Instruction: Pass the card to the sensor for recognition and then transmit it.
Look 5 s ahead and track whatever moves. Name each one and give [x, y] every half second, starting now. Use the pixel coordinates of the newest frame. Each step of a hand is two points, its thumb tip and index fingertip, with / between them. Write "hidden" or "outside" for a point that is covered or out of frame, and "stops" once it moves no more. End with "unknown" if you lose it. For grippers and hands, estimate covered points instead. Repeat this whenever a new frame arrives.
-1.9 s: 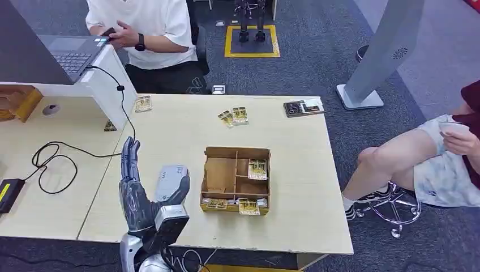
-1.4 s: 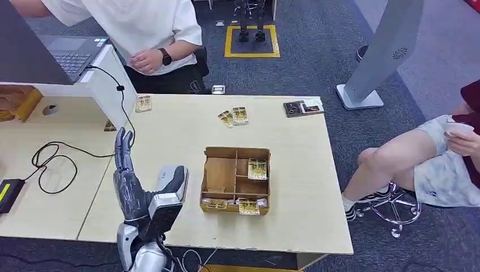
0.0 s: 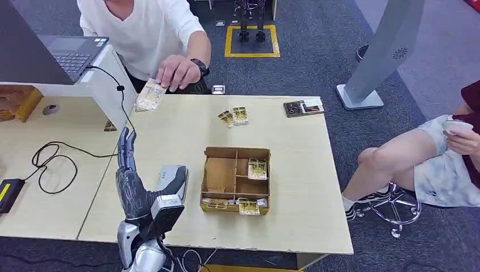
yellow printed card: [151, 94] [159, 127] [166, 141] [163, 144] [159, 142] [163, 145] [173, 153] [183, 163] [182, 167] [174, 168] [164, 170]
robot hand: [183, 168]/[134, 132] [184, 171]/[136, 137] [177, 166]/[142, 124] [163, 156]/[149, 128] [158, 147]/[157, 139] [162, 148]/[158, 142] [171, 157]/[159, 151] [182, 166]/[168, 160] [181, 170]/[167, 164] [174, 170]/[161, 165] [164, 171]/[153, 167]
human hand with wristwatch: [161, 74]/[157, 82] [166, 108]/[167, 116] [170, 122]/[172, 131] [166, 126]/[170, 135] [160, 121]/[165, 128] [161, 110]/[168, 113] [165, 106]/[170, 109] stops
human hand on the right: [456, 122]/[444, 131] [443, 126]/[429, 128] [421, 124]/[407, 128] [414, 125]/[400, 130] [413, 125]/[400, 130] [415, 123]/[402, 130] [413, 123]/[400, 130] [408, 127]/[395, 135] [401, 133]/[389, 141] [397, 142]/[387, 151] [395, 154]/[386, 165]

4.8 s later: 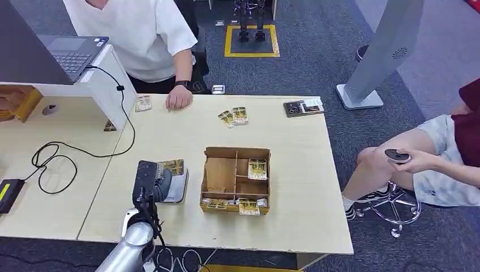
yellow printed card: [167, 168] [160, 171] [155, 176] [151, 177] [148, 176] [140, 169] [130, 160] [124, 149] [137, 131] [149, 112] [151, 104]
white card reader: [172, 183] [172, 183] [172, 183] [172, 183] [172, 183] [167, 183] [159, 182] [153, 181] stops
robot hand: [167, 171]/[155, 165] [160, 173]/[149, 168] [154, 177]/[143, 172] [151, 178]/[140, 173] [148, 177]/[136, 172] [140, 172]/[127, 167] [129, 164]/[116, 159] [123, 154]/[110, 149] [136, 136]/[125, 128] [149, 117]/[139, 107] [158, 114]/[143, 97]
human hand with wristwatch: [167, 105]/[170, 109] [167, 105]/[170, 109] [167, 105]/[170, 109] [167, 105]/[170, 109] [167, 105]/[170, 109] [164, 104]/[167, 108] [160, 101]/[163, 105] [157, 99]/[159, 104] [159, 98]/[161, 104] [162, 98]/[163, 105] [155, 99]/[156, 107]
human hand on the right: [398, 151]/[389, 161] [389, 159]/[382, 171] [389, 160]/[379, 173] [387, 163]/[376, 176] [384, 168]/[375, 183] [388, 156]/[379, 170] [398, 132]/[386, 145] [404, 112]/[390, 123] [397, 105]/[382, 115] [390, 98]/[373, 108] [401, 100]/[382, 109]

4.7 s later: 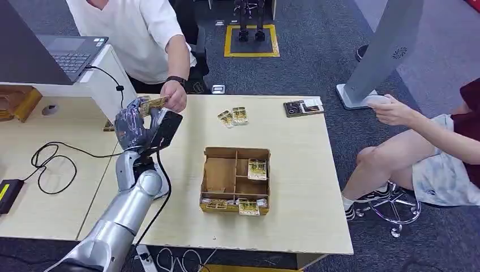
yellow printed card: [155, 105] [149, 104] [144, 103] [143, 103] [142, 105] [141, 106] hidden hidden hidden [141, 105] [141, 105]
robot hand: [155, 110]/[145, 98] [159, 117]/[142, 96] [165, 126]/[139, 96] [173, 147]/[137, 111] [181, 176]/[145, 136] [192, 198]/[168, 158] [202, 225]/[191, 187] [204, 231]/[200, 192] [202, 228]/[205, 190] [200, 224]/[209, 187] [199, 222]/[211, 184]
human hand with wristwatch: [163, 98]/[163, 105] [150, 100]/[151, 109] [139, 101]/[140, 111] [138, 100]/[139, 112] [137, 102]/[138, 113] stops
human hand on the left: outside outside outside outside outside outside [25, 20]/[12, 2] [22, 14]/[11, 2] [22, 10]/[13, 2] stops
human hand on the right: [387, 95]/[369, 104] [410, 104]/[390, 112] [433, 112]/[413, 118] [458, 117]/[439, 122] [472, 118]/[455, 122] [472, 119]/[457, 124] [468, 121]/[452, 125] [455, 124]/[439, 128] [446, 128]/[430, 131] [441, 130]/[425, 134] [441, 128]/[426, 132]

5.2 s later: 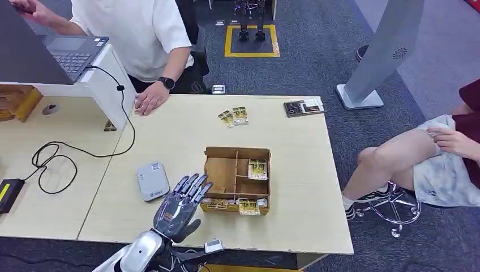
robot hand: [199, 221]/[212, 183] [199, 222]/[211, 183] [208, 218]/[221, 180] [216, 216]/[228, 178] [220, 215]/[233, 176] [223, 210]/[232, 182] [223, 204]/[228, 194] [223, 205]/[229, 195] [227, 207]/[232, 187] [233, 210]/[236, 175] [229, 209]/[232, 170]
human hand on the right: [443, 127]/[427, 130] [441, 120]/[426, 124] [435, 117]/[420, 121] [427, 115]/[412, 118] [420, 115]/[405, 119] [419, 116]/[404, 120] [420, 116]/[405, 120] [421, 115]/[406, 119] [421, 114]/[407, 116] [422, 113]/[407, 114] [420, 117]/[406, 119]

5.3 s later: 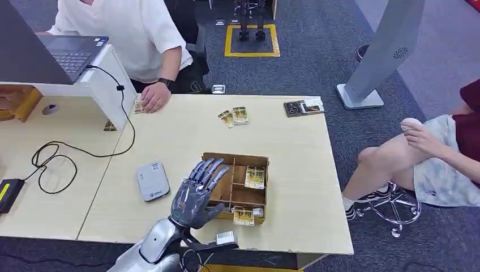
yellow printed card: hidden hidden hidden hidden hidden [209, 197] [208, 197] [208, 197] [211, 196] [209, 184] [203, 161]
robot hand: [223, 205]/[228, 168] [217, 204]/[225, 172] [216, 203]/[223, 172] [212, 198]/[218, 168] [211, 198]/[217, 168] [206, 198]/[209, 186] [203, 198]/[206, 191] [203, 198]/[207, 191] [205, 196]/[209, 191] [200, 185]/[201, 179] [195, 162]/[193, 155]
human hand with wristwatch: [141, 98]/[141, 107] [139, 98]/[140, 108] [139, 98]/[140, 108] [139, 98]/[140, 107] [141, 95]/[141, 105] [142, 95]/[142, 105] [141, 95]/[141, 104] [141, 94]/[141, 104] [141, 94]/[141, 104] [150, 89]/[151, 98] [189, 97]/[190, 107]
human hand on the right: [416, 122]/[402, 125] [414, 127]/[401, 129] [412, 132]/[397, 135] [409, 136]/[395, 139] [409, 138]/[395, 142] [409, 138]/[395, 142] [414, 133]/[400, 136] [420, 126]/[406, 130] [427, 121]/[413, 125] [421, 116]/[407, 119] [406, 101]/[390, 106]

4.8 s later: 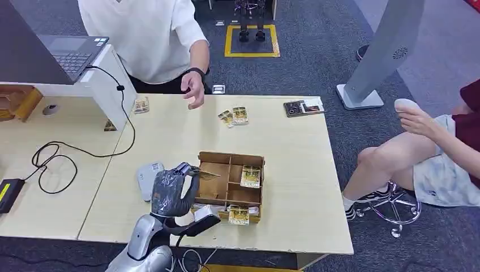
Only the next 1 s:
yellow printed card: [204, 174] [200, 141] [197, 130]
robot hand: [196, 174]/[197, 168] [194, 144]/[189, 135] [193, 133]/[187, 123]
human hand with wristwatch: [183, 89]/[184, 98] [197, 107]/[200, 122] [207, 123]/[205, 135]
human hand on the right: [412, 104]/[396, 108] [398, 96]/[380, 103] [393, 92]/[376, 99]

